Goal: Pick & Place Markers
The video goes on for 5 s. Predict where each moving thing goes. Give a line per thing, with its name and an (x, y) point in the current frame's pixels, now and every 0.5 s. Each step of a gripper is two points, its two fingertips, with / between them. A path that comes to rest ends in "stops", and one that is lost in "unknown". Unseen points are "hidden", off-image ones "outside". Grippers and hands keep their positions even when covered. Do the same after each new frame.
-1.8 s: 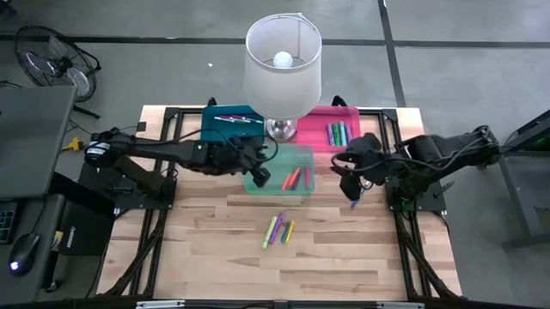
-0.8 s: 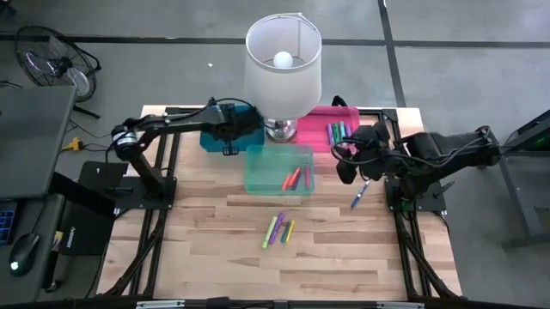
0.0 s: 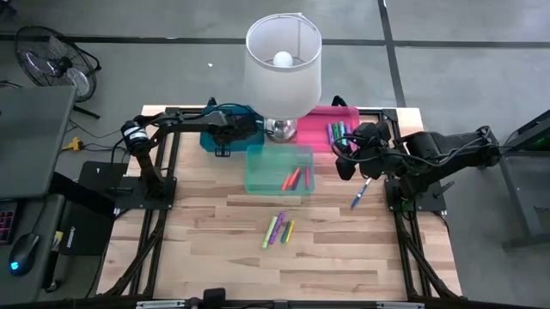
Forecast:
robot's left gripper: (223, 128)/(223, 134) (222, 127)/(222, 137) (219, 138)/(219, 148) (217, 162)/(219, 172) (234, 215)/(238, 225) (253, 232)/(260, 237) (257, 230)/(266, 236) (262, 232)/(271, 238) (261, 232)/(270, 238) (259, 233)/(268, 238) (255, 234)/(263, 240)
robot's right gripper: (336, 143)/(344, 136) (335, 145)/(343, 138) (335, 147)/(343, 140) (339, 156)/(345, 148) (339, 161)/(345, 152) (339, 166)/(345, 157) (340, 181)/(345, 173) (339, 190)/(344, 182) (340, 194)/(345, 185) stops

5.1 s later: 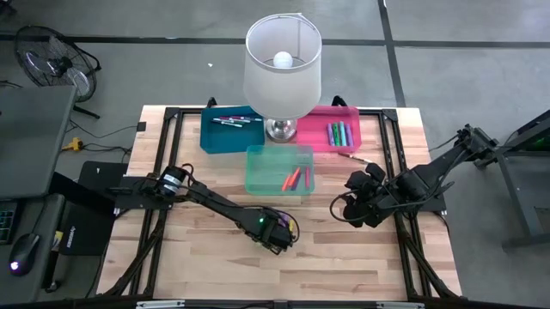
light green highlighter: hidden hidden hidden hidden (315, 200) (323, 201) (331, 203) (333, 204) (334, 203) (337, 196) hidden
robot's left gripper: (255, 234)/(263, 240) (258, 237)/(260, 239) (260, 229)/(263, 232) (271, 223)/(273, 226) (300, 204)/(301, 207) (316, 203)/(317, 207) (323, 205)/(325, 209) (326, 206)/(327, 210) (325, 202)/(328, 212) (307, 197)/(311, 210) (286, 192)/(290, 204)
robot's right gripper: (341, 195)/(346, 187) (341, 196)/(346, 187) (346, 200)/(351, 191) (345, 204)/(350, 194) (339, 205)/(342, 195) (331, 212)/(333, 200) (329, 210)/(330, 198) (329, 208)/(330, 202) (329, 206)/(330, 202) (333, 200)/(334, 196) (338, 183)/(340, 180)

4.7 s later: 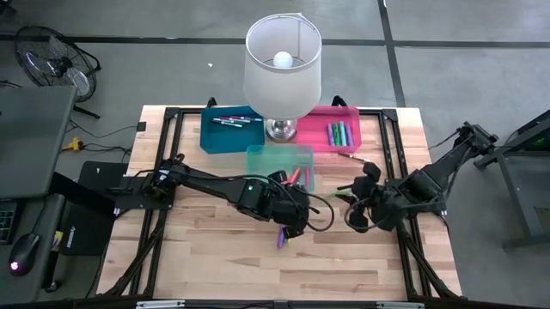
light green highlighter: (339, 193) hidden hidden hidden hidden hidden hidden (315, 122) stops
robot's left gripper: (297, 195)/(301, 207) (279, 192)/(283, 203) (267, 183)/(271, 194) (249, 181)/(254, 191) (246, 183)/(250, 193) (246, 184)/(250, 194) (246, 184)/(250, 194) (246, 184)/(250, 194) (247, 185)/(251, 195) (261, 194)/(266, 201) (268, 201)/(276, 207)
robot's right gripper: (336, 195)/(338, 191) (338, 173)/(340, 169) (335, 140)/(336, 136) (323, 132)/(324, 129) (323, 134)/(323, 131) (324, 131)/(322, 128) (330, 127)/(328, 118) (331, 128)/(329, 118) (341, 137)/(344, 126) (343, 157)/(351, 148) (343, 172)/(351, 162)

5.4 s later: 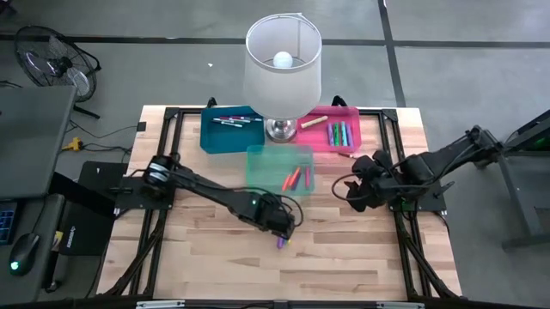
robot's left gripper: (269, 221)/(279, 225) (272, 232)/(282, 236) (274, 226)/(284, 230) (276, 216)/(286, 219) (277, 219)/(286, 223) (276, 220)/(285, 224) (270, 234)/(280, 239) (267, 237)/(277, 242) (267, 235)/(272, 237) (269, 229)/(272, 231) (287, 214)/(290, 217)
robot's right gripper: (345, 182)/(352, 172) (348, 189)/(355, 178) (348, 194)/(354, 184) (346, 198)/(352, 187) (345, 197)/(351, 186) (345, 197)/(351, 186) (345, 197)/(351, 186) (345, 196)/(351, 185) (344, 198)/(351, 188) (341, 203)/(347, 192) (331, 204)/(335, 192)

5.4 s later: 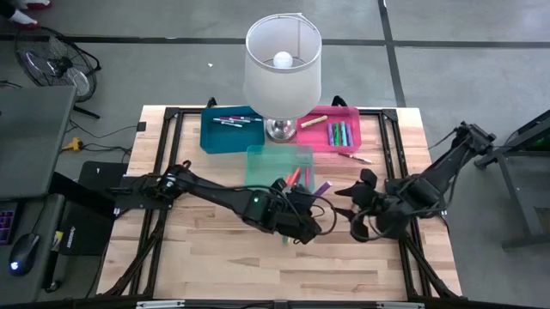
purple highlighter: (319, 193) (329, 197) (339, 200) (339, 203) (340, 200) (346, 189) hidden hidden hidden hidden hidden
robot's left gripper: (308, 200)/(311, 203) (325, 201)/(327, 205) (329, 204)/(331, 208) (329, 205)/(331, 209) (329, 207)/(332, 216) (309, 203)/(311, 212) (301, 200)/(304, 208) (282, 199)/(285, 207) (281, 185)/(283, 193) (277, 180)/(280, 187) (277, 183)/(280, 190)
robot's right gripper: (332, 207)/(335, 194) (337, 206)/(339, 191) (335, 204)/(337, 191) (336, 202)/(336, 197) (337, 200)/(337, 195) (343, 189)/(344, 185) (336, 170)/(336, 166) (332, 164)/(330, 162) (329, 147)/(327, 146) (323, 140)/(321, 139) (318, 137)/(314, 133)

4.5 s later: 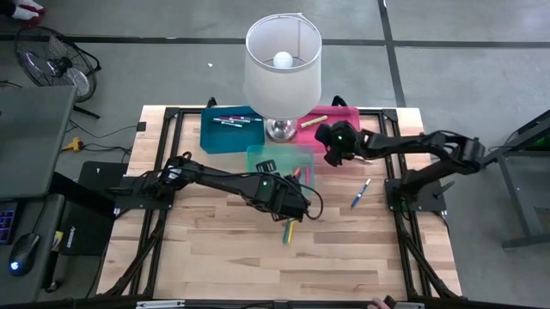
robot's right gripper: (323, 140)/(321, 139) (318, 137)/(314, 133) (326, 122)/(323, 116) (354, 122)/(357, 115) (365, 149)/(371, 143) (363, 156)/(370, 153) (363, 161)/(368, 156) (365, 164)/(370, 158) (363, 164)/(370, 157) (358, 161)/(365, 154) (355, 165)/(363, 158)

